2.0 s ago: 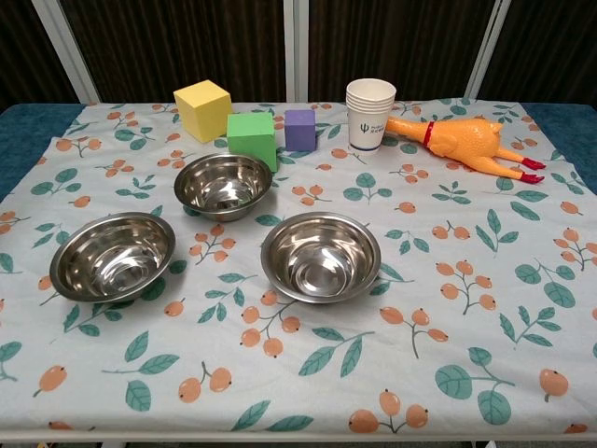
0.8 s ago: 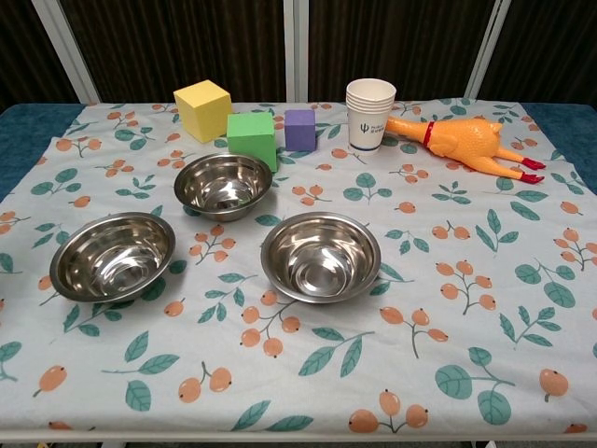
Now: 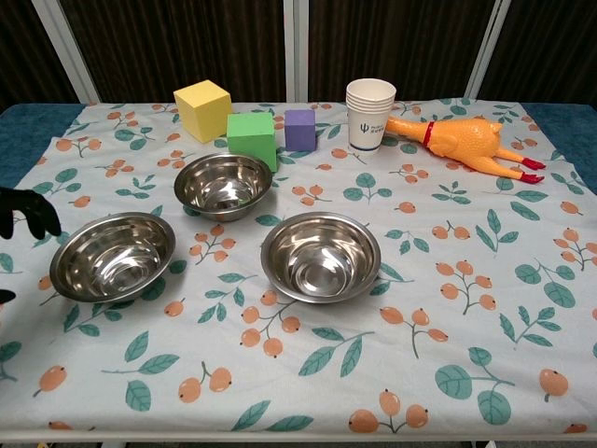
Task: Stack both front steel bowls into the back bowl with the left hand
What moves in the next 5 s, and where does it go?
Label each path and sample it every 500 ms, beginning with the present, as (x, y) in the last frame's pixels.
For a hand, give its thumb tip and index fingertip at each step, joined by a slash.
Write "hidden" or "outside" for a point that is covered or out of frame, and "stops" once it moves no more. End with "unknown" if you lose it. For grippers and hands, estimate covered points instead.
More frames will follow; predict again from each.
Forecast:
steel bowl: (113, 258) (113, 258) (113, 258) (113, 258) (117, 256) (136, 258) (146, 197) (209, 172) (225, 166) (231, 172) (230, 181)
left robot hand: (12, 295)/(56, 232) (35, 312)/(90, 259) (55, 309)/(103, 268) (67, 304)/(105, 276) (91, 300)/(105, 286) (96, 293)/(99, 284) (111, 240)/(112, 229) (170, 204)/(176, 194) (188, 189)/(196, 183) (185, 174)/(212, 158) (150, 182)/(182, 160)

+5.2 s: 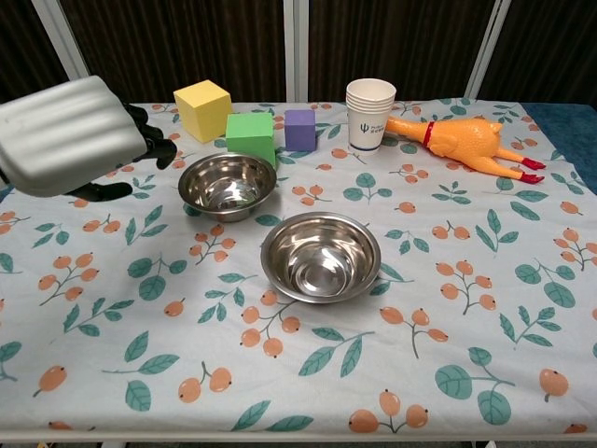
steel bowl: (321, 258) (321, 258) (321, 258) (321, 258) (320, 259) (335, 277) (303, 191) (267, 132) (243, 155) (235, 165) (233, 179)
left robot hand: (129, 189)/(161, 166) (189, 255)/(230, 236) (248, 286)/(293, 271) (276, 294)/(311, 282) (287, 297)/(305, 288) (292, 295)/(304, 289) (259, 212)/(267, 204) (225, 154)/(232, 146) (203, 167)/(215, 161) (192, 164)/(230, 150) (148, 156)/(189, 135)

